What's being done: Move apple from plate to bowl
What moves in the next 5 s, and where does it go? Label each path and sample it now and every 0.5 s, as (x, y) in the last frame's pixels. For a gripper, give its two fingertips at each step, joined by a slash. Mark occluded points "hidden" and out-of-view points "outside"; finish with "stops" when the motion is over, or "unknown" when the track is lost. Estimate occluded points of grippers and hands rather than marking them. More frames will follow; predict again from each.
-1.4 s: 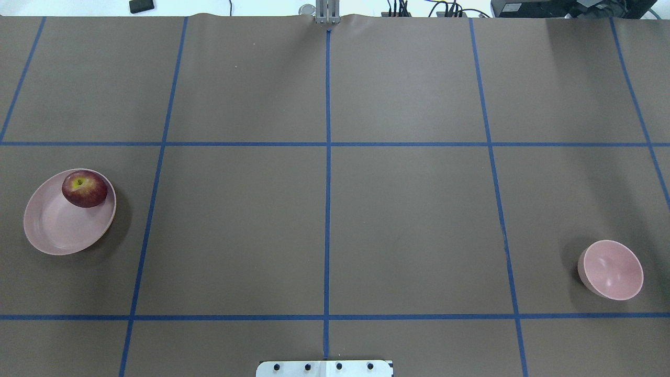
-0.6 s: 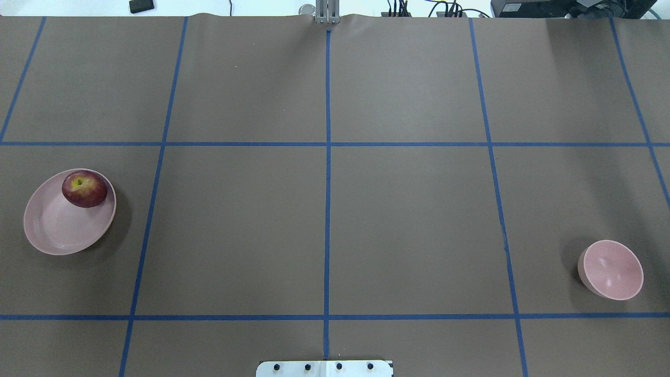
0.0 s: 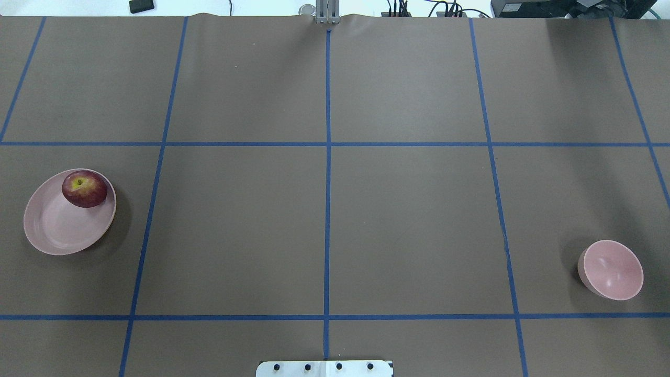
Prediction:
small pink bowl: (610, 270) (610, 270) (610, 270) (610, 270) (610, 270) (609, 270) (603, 267) (596, 250) (577, 208) (540, 174) (499, 144)
robot's left gripper: outside outside outside outside outside outside outside outside outside/(8, 124) (17, 151)/(62, 148) (45, 166)/(87, 165)
robot's right gripper: outside outside (653, 196)/outside (628, 242)/(654, 236) (618, 259)/(645, 252) (615, 264)/(642, 257) (616, 263)/(626, 261) (612, 250)/(613, 250) (595, 211)/(596, 211) (559, 179)/(560, 180) (518, 153)/(519, 154)

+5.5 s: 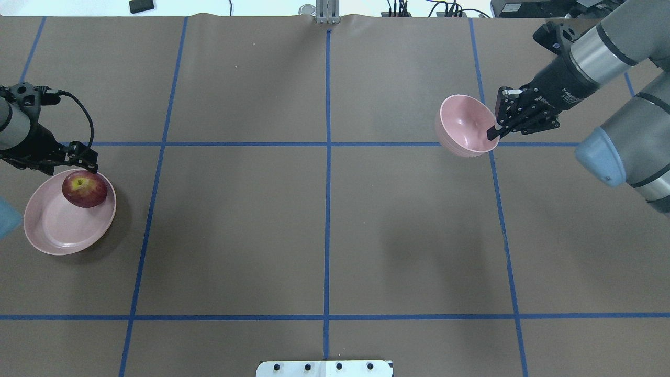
red apple: (85, 188) (85, 189) (85, 189) (81, 192) (89, 188) (105, 179) (114, 174) (147, 174) (213, 171) (281, 160) (319, 153)
small pink bowl: (467, 126) (443, 130) (420, 136) (400, 144) (374, 154) (344, 165) (329, 165) stops
robot's left gripper: (53, 171)/(94, 170) (62, 181)/(102, 180) (66, 189)/(106, 190) (68, 193)/(102, 193) (69, 188)/(107, 189) (92, 176)/(131, 177) (98, 175)/(137, 175) (120, 173)/(159, 170) (198, 182)/(235, 175) (273, 161)/(308, 153) (303, 157)/(337, 148)
robot's right gripper: (488, 137)/(490, 138) (463, 140)/(465, 141) (442, 146)/(444, 147) (426, 149)/(428, 150) (402, 174)/(404, 174) (367, 179)/(368, 179) (353, 168)/(355, 168) (348, 162)/(358, 163) (351, 128)/(387, 137) (403, 109)/(442, 119) (452, 109)/(491, 116)

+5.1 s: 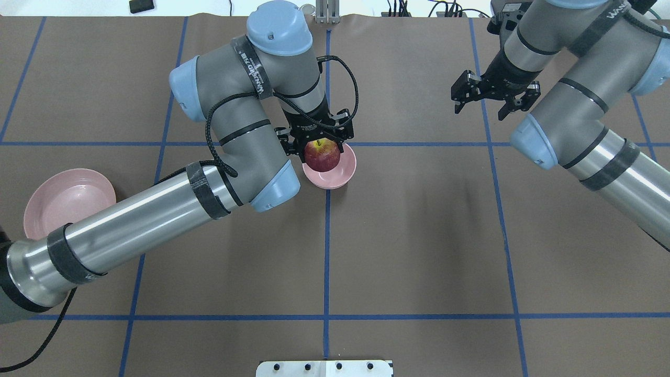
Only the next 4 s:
robot's left gripper: (305, 159)/(338, 150) (309, 165)/(341, 157) (310, 166)/(341, 158) (308, 164)/(345, 153) (266, 135)/(305, 126) (128, 90)/(169, 92) outside outside outside
robot's right gripper: (458, 111)/(498, 116) (485, 112)/(525, 113) (510, 113)/(548, 110) (537, 110)/(576, 107) (609, 107)/(651, 108) outside outside outside outside

